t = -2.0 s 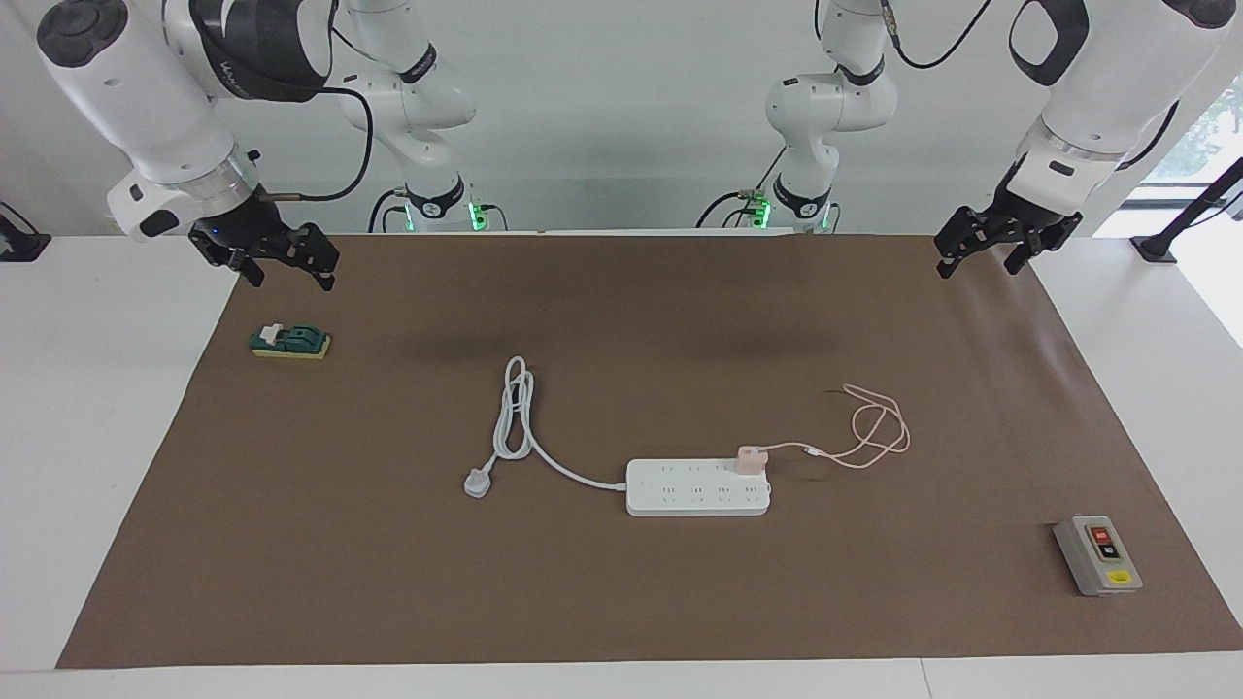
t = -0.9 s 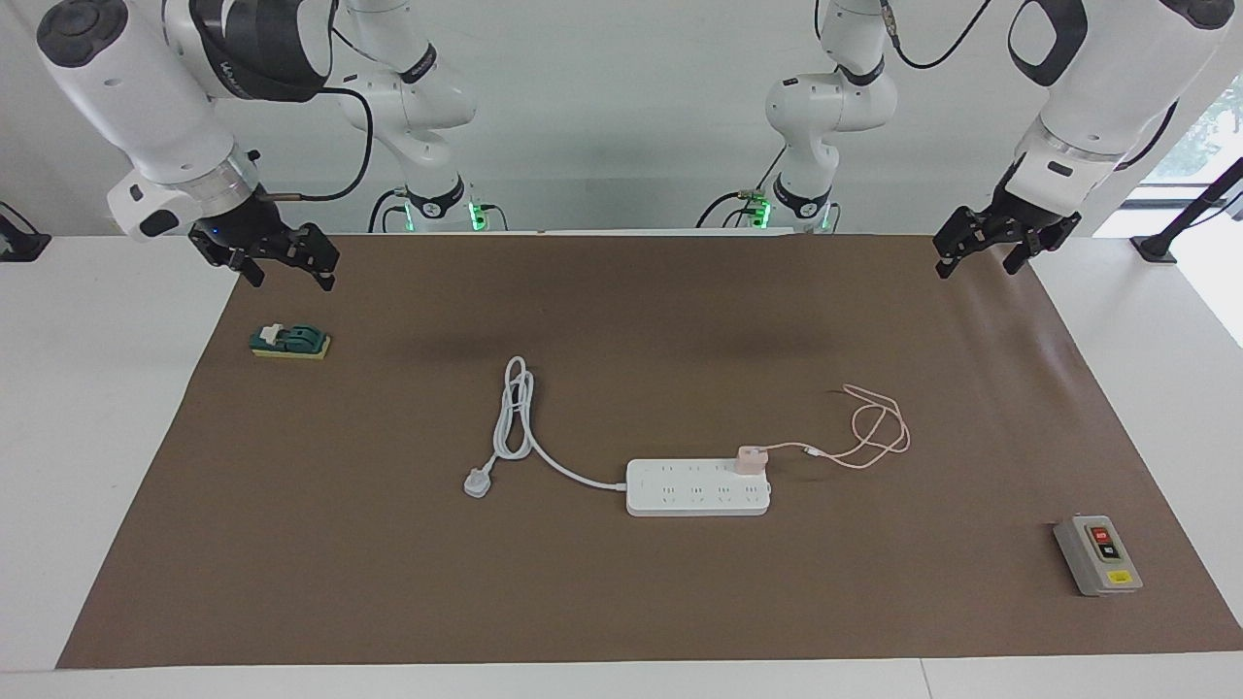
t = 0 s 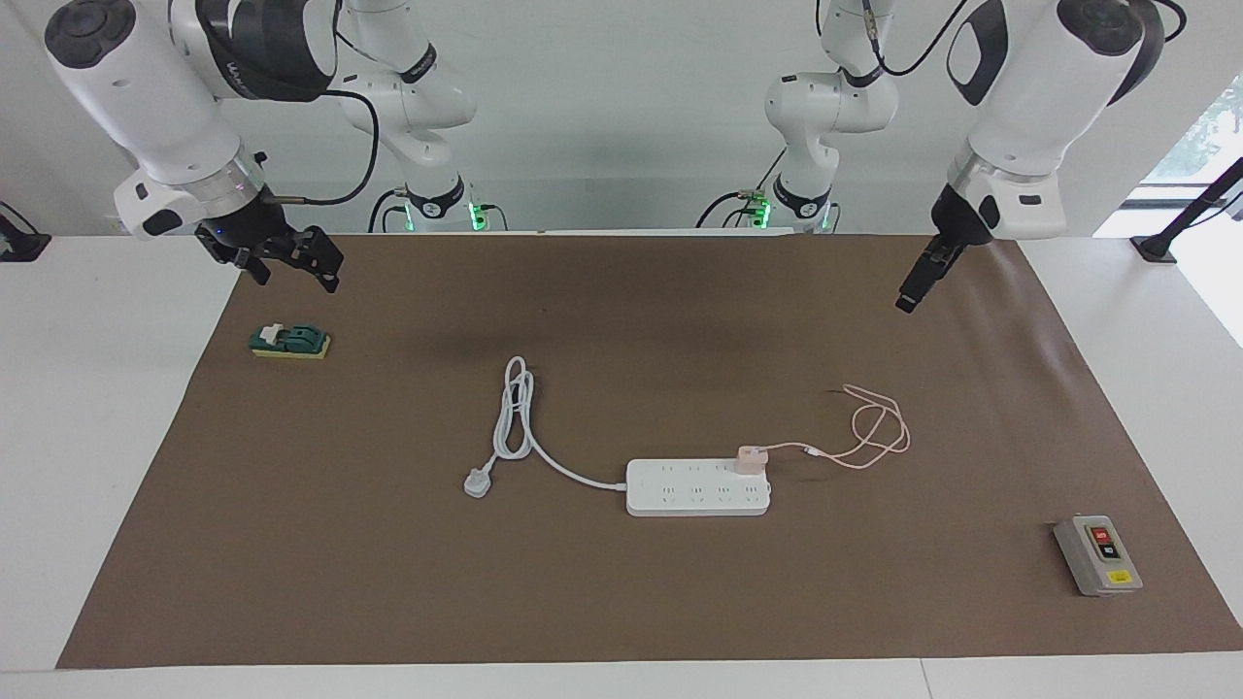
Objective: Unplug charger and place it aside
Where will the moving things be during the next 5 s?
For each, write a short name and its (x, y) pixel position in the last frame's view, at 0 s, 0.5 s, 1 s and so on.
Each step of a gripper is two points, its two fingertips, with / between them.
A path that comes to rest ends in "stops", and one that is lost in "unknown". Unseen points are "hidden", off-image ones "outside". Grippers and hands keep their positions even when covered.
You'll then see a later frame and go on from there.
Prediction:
robot's left gripper: (908, 307)/(936, 270) (832, 407)/(838, 355) (807, 479)/(803, 423) (796, 487)/(787, 430) (781, 492)/(774, 437) (766, 484)/(761, 431) (760, 478)/(755, 426) (759, 478)/(754, 427) (750, 472)/(747, 441) (750, 470)/(748, 453) (750, 470)/(748, 453)
robot's right gripper: (268, 279)/(332, 286) (395, 268)/(430, 303) (457, 328)/(464, 377) (509, 338)/(506, 390) (545, 380)/(538, 431) (575, 405)/(579, 455) (598, 421)/(603, 471) (618, 438)/(624, 487) (625, 457)/(631, 506) (631, 457)/(638, 506) (638, 464)/(643, 512)

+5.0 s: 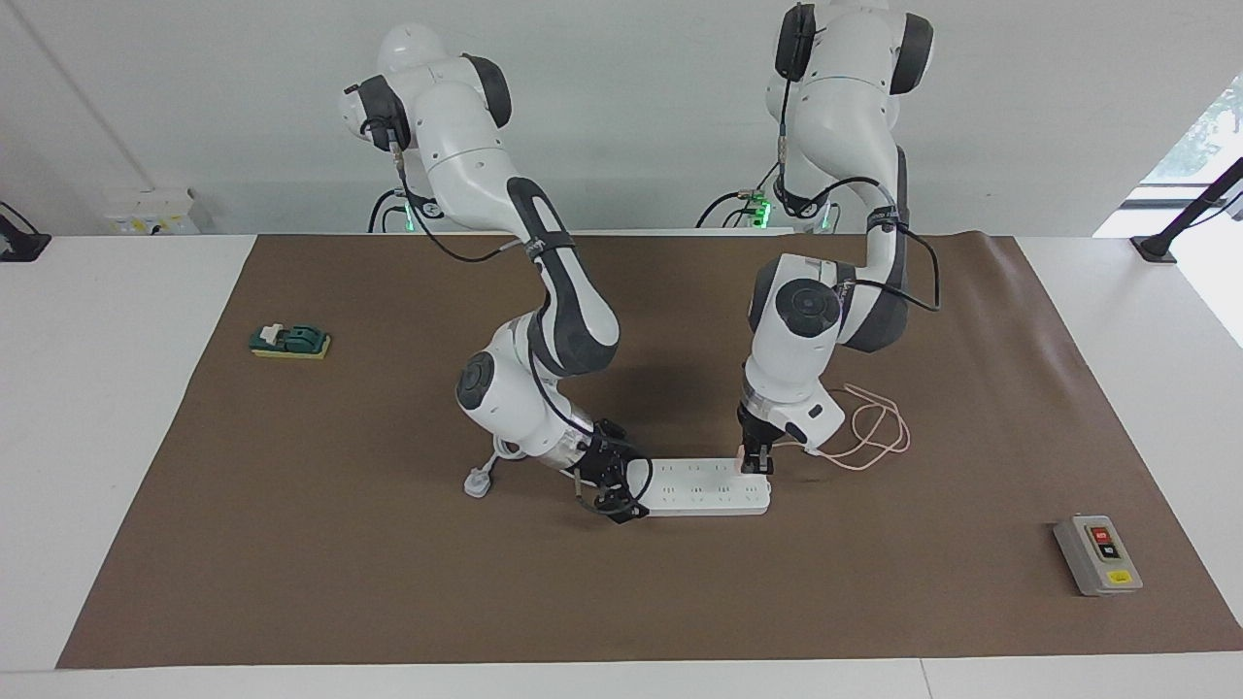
pink charger with cable: (752, 460) (752, 460) (752, 460) (768, 443) (810, 413) (874, 393) (919, 375) (897, 376) (892, 385) (884, 394) (884, 394)
robot's left gripper: (750, 470)/(748, 453) (750, 470)/(748, 453) (750, 470)/(749, 453) (760, 460)/(759, 442) (808, 424)/(810, 407) (870, 395)/(883, 383) (907, 368)/(925, 365) (885, 370)/(902, 368) (908, 367)/(937, 363) (950, 346)/(999, 338) (980, 323)/(1029, 310)
robot's right gripper: (637, 464)/(643, 512) (639, 465)/(644, 511) (639, 465)/(644, 511) (639, 465)/(644, 511) (639, 465)/(645, 511) (641, 463)/(648, 512) (599, 441)/(609, 490) (484, 380)/(515, 422) (354, 350)/(409, 374) (311, 339)/(373, 352) (311, 307)/(372, 319)

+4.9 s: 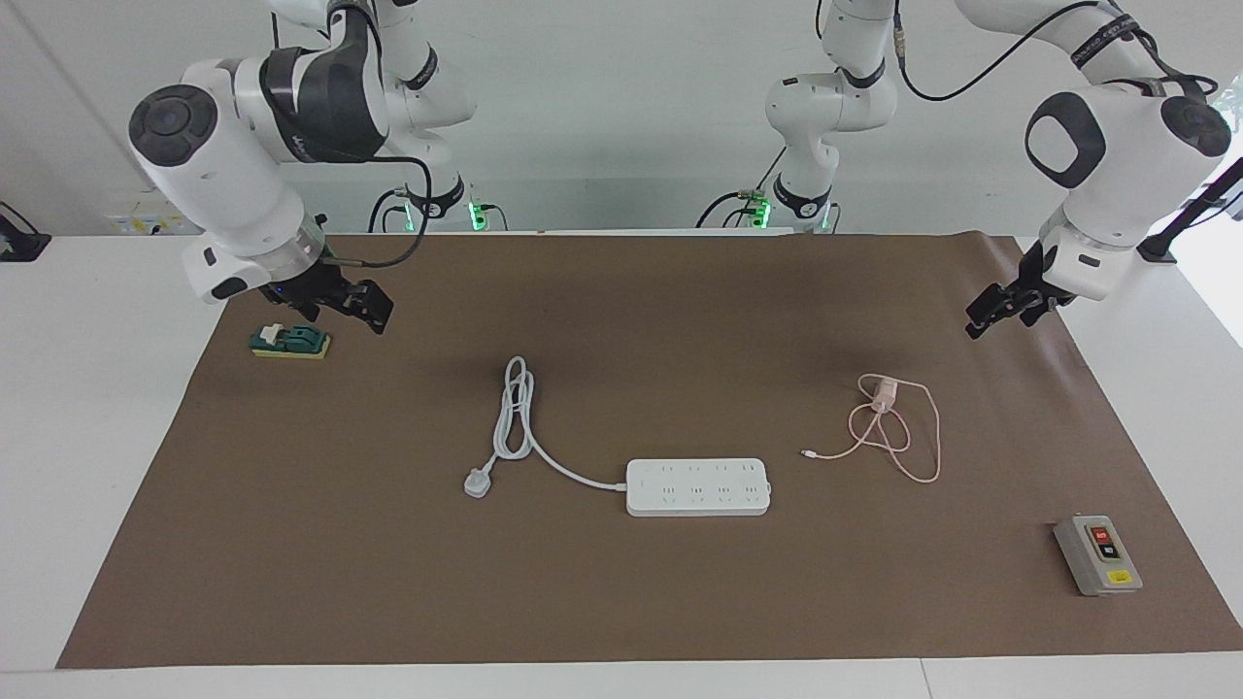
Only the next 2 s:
robot's left gripper: (976, 331)/(1026, 319) (989, 269)/(1042, 259) (948, 254)/(1007, 247) (941, 261)/(1003, 255) (932, 270)/(994, 265)

